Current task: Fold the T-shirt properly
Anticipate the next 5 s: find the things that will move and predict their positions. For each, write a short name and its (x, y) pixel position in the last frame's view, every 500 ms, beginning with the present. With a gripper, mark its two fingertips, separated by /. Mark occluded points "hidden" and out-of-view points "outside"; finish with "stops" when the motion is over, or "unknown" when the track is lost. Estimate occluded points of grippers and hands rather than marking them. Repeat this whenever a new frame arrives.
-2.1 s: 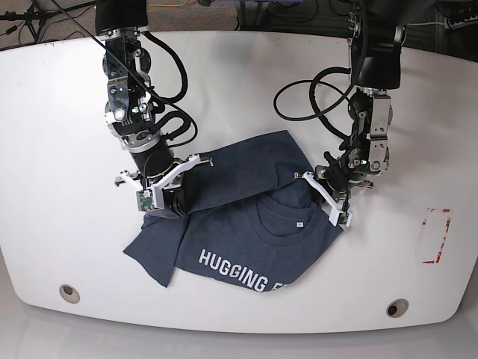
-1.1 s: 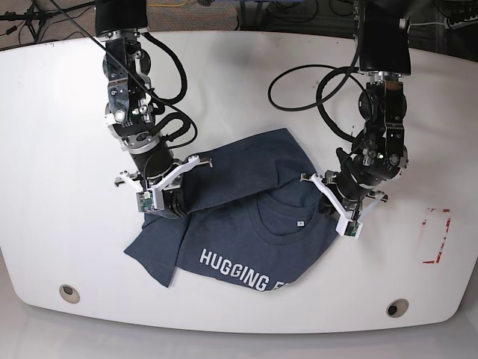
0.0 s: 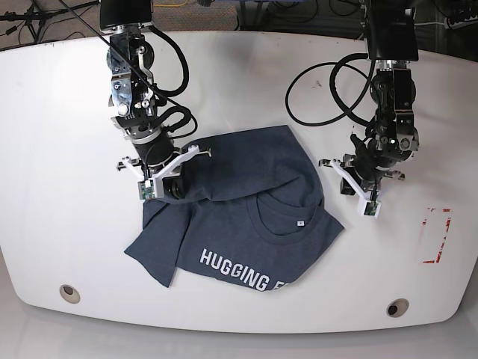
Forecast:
robot's left gripper: (345, 199)/(344, 198) (353, 208)/(352, 208) (354, 213)/(353, 213) (353, 210)/(353, 209) (357, 209)/(349, 208) (351, 208)/(340, 207) (336, 189)/(324, 188) (333, 187)/(307, 186) (330, 165)/(308, 169) (311, 162)/(289, 164) (292, 157)/(280, 159)
robot's right gripper: (182, 197)/(181, 197) (183, 192)/(182, 192) (183, 199)/(182, 199) (184, 194)/(183, 194) (198, 178)/(178, 180) (197, 183)/(177, 185) (199, 196)/(167, 198) (209, 198)/(175, 203) (214, 196)/(180, 202) (215, 196)/(181, 201) (240, 203)/(206, 212)

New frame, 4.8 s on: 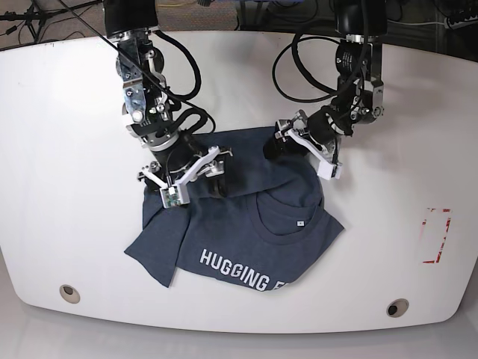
navy blue T-shirt: (238, 209) (236, 207) (243, 198) (248, 193) (248, 193) (248, 192) (247, 192) (247, 192) (247, 192) (249, 190) (250, 189)
robot's left gripper: (295, 159)/(274, 161) (289, 156)/(289, 156) (310, 154)/(309, 154) (326, 153)/(325, 153) (327, 153)/(326, 153) (327, 153)/(326, 153) (323, 151)/(322, 151) (323, 151)/(322, 151) (323, 151)/(322, 151) (323, 151)/(322, 151) (327, 151)/(326, 151)
robot's right gripper: (223, 198)/(189, 205) (251, 213)/(218, 222) (272, 212)/(241, 224) (286, 182)/(258, 196) (289, 171)/(262, 188) (279, 183)/(252, 199) (281, 185)/(253, 200) (285, 178)/(258, 193) (277, 184)/(261, 193) (275, 189)/(272, 190) (275, 190)/(270, 193)

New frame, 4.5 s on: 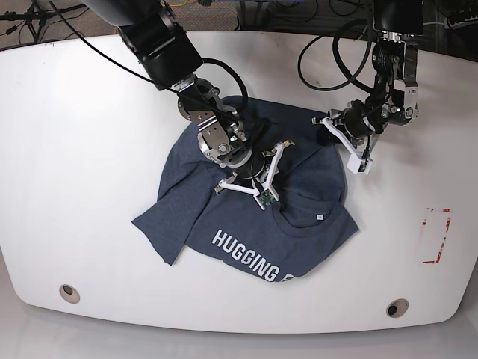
navy blue T-shirt: (249, 190) (250, 189) (250, 188) (250, 188) (252, 187) (252, 187) (252, 187) (252, 187) (252, 187) (258, 187) (271, 190)
robot's left gripper: (323, 151)/(322, 151) (327, 151)/(326, 151) (330, 152)/(329, 152) (334, 151)/(333, 151) (341, 151)/(340, 151) (341, 151)/(340, 151) (341, 151)/(340, 151) (341, 151)/(340, 151) (341, 151)/(340, 151) (344, 151)/(343, 151) (387, 193)/(386, 193)
robot's right gripper: (275, 189)/(272, 190) (275, 190)/(270, 193) (268, 191)/(265, 193) (269, 193)/(266, 195) (263, 197)/(251, 204) (260, 199)/(258, 201) (265, 188)/(250, 197) (265, 183)/(251, 192) (261, 192)/(259, 193) (259, 204)/(257, 206) (189, 250)/(187, 251)

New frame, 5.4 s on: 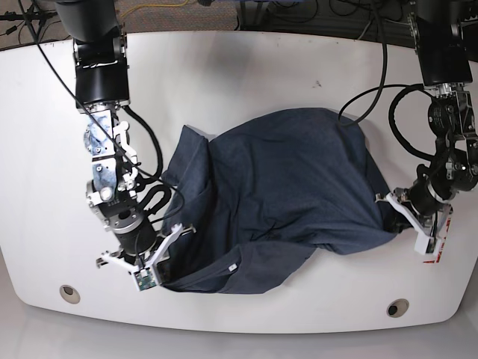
navy blue T-shirt: (273, 199) (273, 247) (280, 298) (274, 296) (269, 295) (263, 294) (261, 236) (254, 202) (264, 177) (267, 173) (273, 172)
robot's left gripper: (389, 233)/(388, 233) (425, 289)/(424, 289) (446, 320)/(445, 320) (473, 343)/(473, 343) (472, 341)/(471, 341) (455, 308)/(454, 308) (429, 235)/(428, 235) (414, 171)/(413, 171) (427, 143)/(426, 142) (430, 135)/(429, 135) (430, 135)/(429, 134)
robot's right gripper: (172, 279)/(170, 280) (135, 323)/(133, 324) outside outside outside (60, 339)/(58, 339) (82, 249)/(80, 250) (95, 177)/(93, 178) (105, 143)/(103, 143) (113, 134)/(111, 134) (135, 135)/(108, 137)

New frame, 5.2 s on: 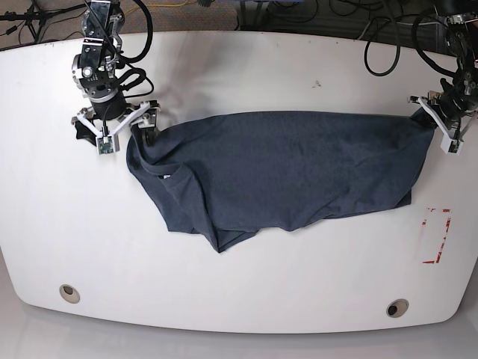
navy blue T-shirt: (275, 171) (272, 171) (272, 171) (272, 171) (270, 171) (266, 171) (266, 171) (262, 196) (258, 222) (269, 263) (284, 301)
robot's left gripper: (428, 134)/(427, 134) (422, 132)/(421, 132) (421, 133)/(421, 132) (422, 133)/(421, 133) (422, 133)/(421, 133) (420, 133)/(419, 132) (421, 146)/(420, 145) (431, 201)/(430, 200) (437, 251)/(436, 251) (449, 286)/(448, 286) (470, 331)/(469, 331)
robot's right gripper: (147, 145)/(109, 148) (204, 155)/(165, 170) (205, 164)/(171, 184) (198, 177)/(165, 197) (174, 189)/(149, 200) (163, 192)/(161, 193) (161, 196)/(159, 197) (145, 237)/(143, 238) (121, 280)/(119, 281) (105, 323)/(103, 323) outside

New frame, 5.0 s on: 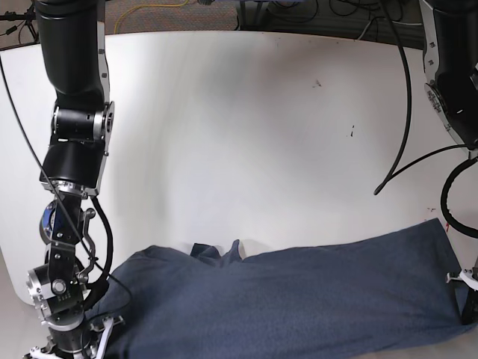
navy blue T-shirt: (284, 301) (279, 302) (273, 271) (274, 230) (275, 188) (276, 174) (282, 158) (282, 158) (282, 160) (282, 164) (283, 165)
robot's left gripper: (470, 331)/(469, 331) (474, 336)/(473, 336) (456, 300)/(454, 300) (446, 243)/(445, 243) (431, 169)/(430, 169) (424, 128)/(423, 128) (429, 109)/(428, 109) (429, 107)/(428, 106) (438, 112)/(417, 103) (451, 139)/(422, 134) (463, 154)/(436, 151)
robot's right gripper: outside outside (93, 325)/(91, 325) (101, 260)/(99, 260) (120, 187)/(118, 188) (130, 142)/(128, 142) (135, 125)/(134, 125) (136, 124)/(134, 125) (137, 124)/(135, 125) (139, 127)/(137, 128) (143, 130)/(141, 131)

